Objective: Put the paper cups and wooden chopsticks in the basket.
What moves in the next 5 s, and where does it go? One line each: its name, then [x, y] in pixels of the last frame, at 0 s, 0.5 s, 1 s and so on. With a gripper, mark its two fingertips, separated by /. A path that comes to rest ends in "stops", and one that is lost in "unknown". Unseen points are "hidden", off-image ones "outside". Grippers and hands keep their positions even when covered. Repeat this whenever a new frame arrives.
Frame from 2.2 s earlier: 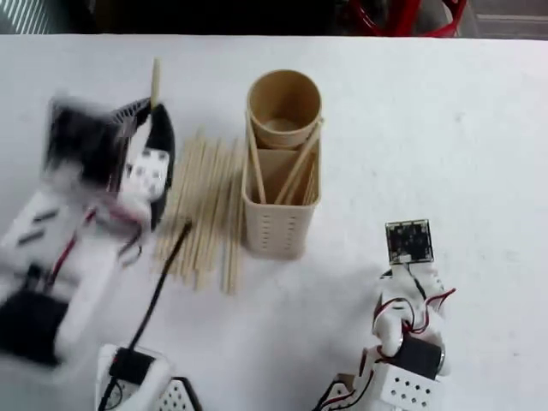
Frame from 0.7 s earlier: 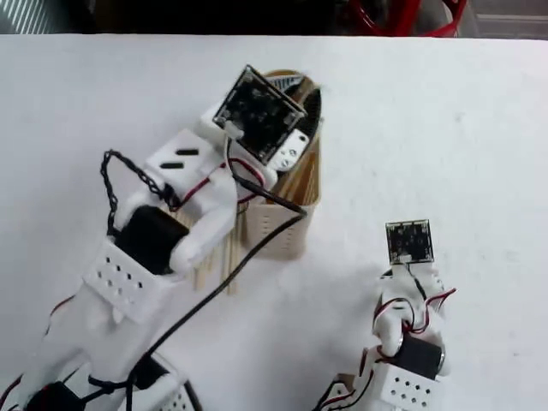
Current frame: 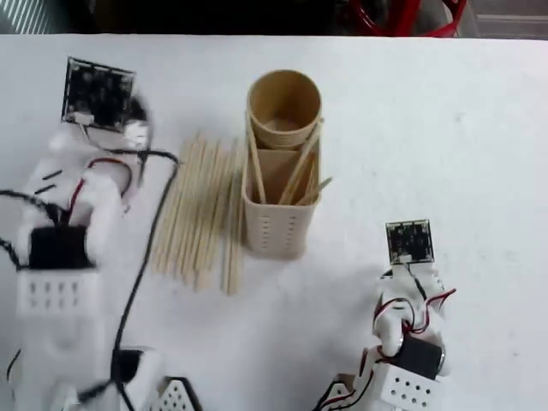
wooden chopstick: [172, 205] [172, 205] [174, 205] [175, 205] [176, 205] [175, 205] [174, 205] [173, 204] [172, 173] [173, 127] [226, 103]
left gripper: [122, 95]/[140, 98] [157, 199]/[174, 202] [164, 197]/[181, 201] [172, 200]/[187, 204] [175, 201]/[190, 206] [176, 201]/[188, 206] [176, 200]/[186, 204] [177, 200]/[184, 203] [172, 176]/[179, 179] [166, 140]/[174, 143] [217, 117]/[225, 120]

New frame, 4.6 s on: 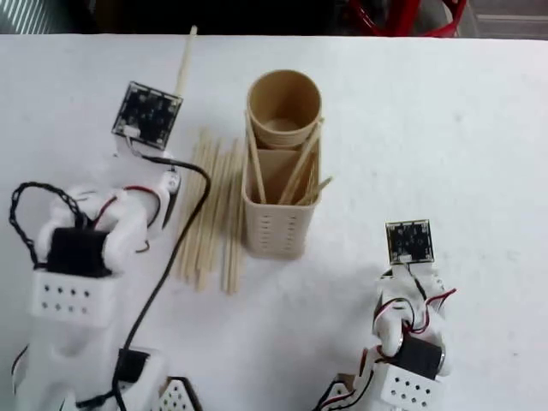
wooden chopstick: [299, 203] [299, 203] [299, 203] [299, 197] [299, 189] [297, 183] stops
wooden chopstick: [173, 117] [239, 100] [305, 82] [307, 126] [295, 174] stops
left gripper: [165, 133]/[173, 135] [230, 112]/[238, 116] [295, 92]/[303, 97] [299, 82]/[311, 89] [271, 90]/[287, 99] [174, 160]/[192, 164] [164, 189]/[183, 192] [171, 196]/[189, 200] [174, 196]/[191, 200] [180, 197]/[196, 201] [187, 197]/[202, 203]

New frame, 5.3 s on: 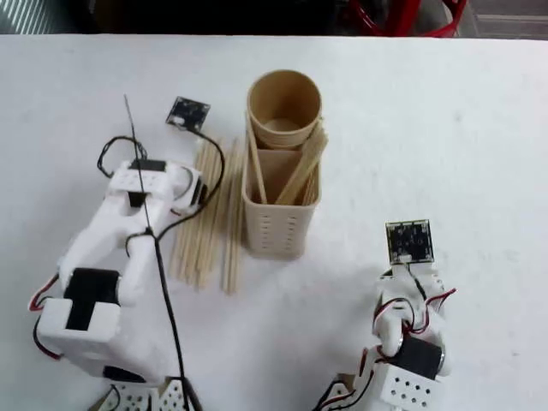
wooden chopstick: [193, 210] [193, 210] [192, 209] [188, 208] [185, 206] [183, 205] [182, 205] [175, 185] [202, 121] [258, 86] [314, 84]
wooden chopstick: [198, 212] [198, 212] [196, 211] [193, 209] [189, 208] [187, 207] [186, 207] [178, 187] [207, 123] [264, 88] [320, 87]
wooden chopstick: [188, 206] [188, 206] [188, 205] [186, 202] [184, 198] [184, 195] [184, 194] [184, 194] hidden hidden hidden
left gripper: [188, 197]/[203, 202] [182, 197]/[195, 202] [183, 198]/[195, 202] [182, 198]/[193, 202] [182, 198]/[192, 201] [181, 198]/[189, 202] [183, 199]/[189, 202] [174, 181]/[181, 184] [199, 126]/[208, 130] [255, 90]/[265, 98] [314, 80]/[325, 89]

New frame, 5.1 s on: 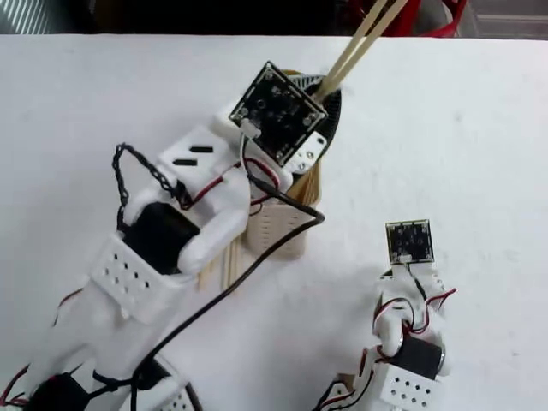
wooden chopstick: [325, 84] [316, 110] [293, 174] stops
wooden chopstick: [331, 86] [322, 113] [298, 180] stops
wooden chopstick: hidden hidden hidden [176, 205] [176, 205] [176, 205] [177, 204] [178, 204] [170, 202] [165, 138] [221, 75]
wooden chopstick: hidden hidden hidden [184, 194] [184, 194] [184, 194] [184, 194] [185, 194] [176, 193] [170, 129] [225, 69]
left gripper: [326, 78]/[337, 87] [312, 78]/[326, 87] [275, 79]/[296, 86] [118, 157]/[140, 159] [156, 178]/[177, 183] [181, 189]/[201, 196] [182, 191]/[199, 197] [182, 193]/[193, 198] [174, 192]/[181, 195] [165, 126]/[173, 129] [219, 67]/[229, 71]

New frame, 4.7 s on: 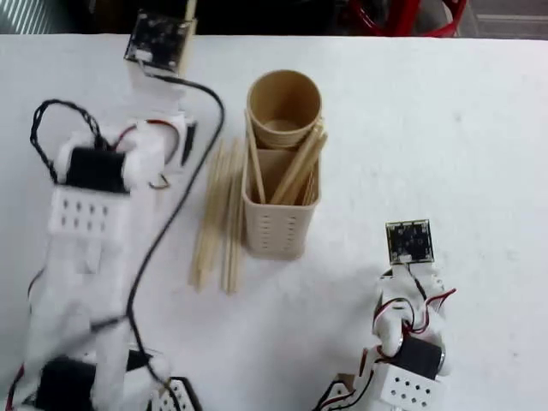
wooden chopstick: [174, 97] [252, 60] [318, 78] [322, 82] [307, 114] [290, 155] [274, 167] [257, 171] stops
wooden chopstick: [178, 89] [257, 55] [323, 75] [327, 78] [324, 108] [322, 146] [310, 161] [296, 170] stops
left gripper: [172, 86]/[181, 89] [251, 54]/[261, 59] [322, 67]/[332, 76] [328, 68]/[338, 77] [318, 63]/[330, 72] [309, 58]/[323, 68] [242, 97]/[259, 104] [161, 147]/[180, 151] [174, 187]/[193, 192] [196, 203]/[213, 210] [200, 205]/[216, 212]

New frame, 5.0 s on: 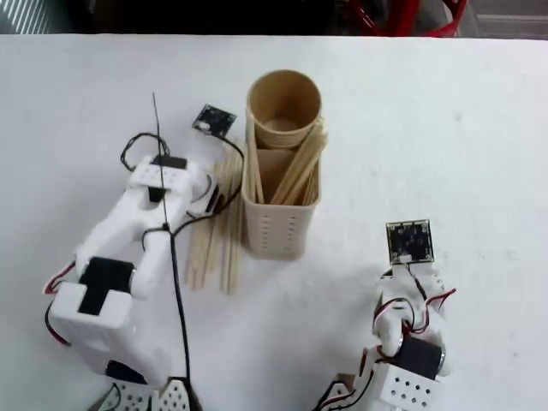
wooden chopstick: [203, 212] [193, 212] [193, 212] [190, 212] [191, 212] [191, 212] [188, 211] [187, 209] [187, 208] [178, 189] [198, 152]
wooden chopstick: [208, 217] [198, 215] [197, 215] [194, 214] [195, 214] [195, 213] [193, 212] [190, 211] [190, 210] [182, 191] [202, 153]
wooden chopstick: [209, 221] [200, 221] [200, 221] [198, 221] [198, 221] [198, 221] [198, 221] [199, 221] [200, 222] stops
left gripper: [200, 205]/[216, 212] [193, 201]/[208, 207] [191, 200]/[207, 206] [186, 199]/[201, 205] [187, 198]/[202, 204] [188, 198]/[203, 204] [189, 198]/[200, 203] [188, 197]/[195, 201] [190, 197]/[198, 201] [180, 176]/[189, 179] [199, 140]/[208, 145]

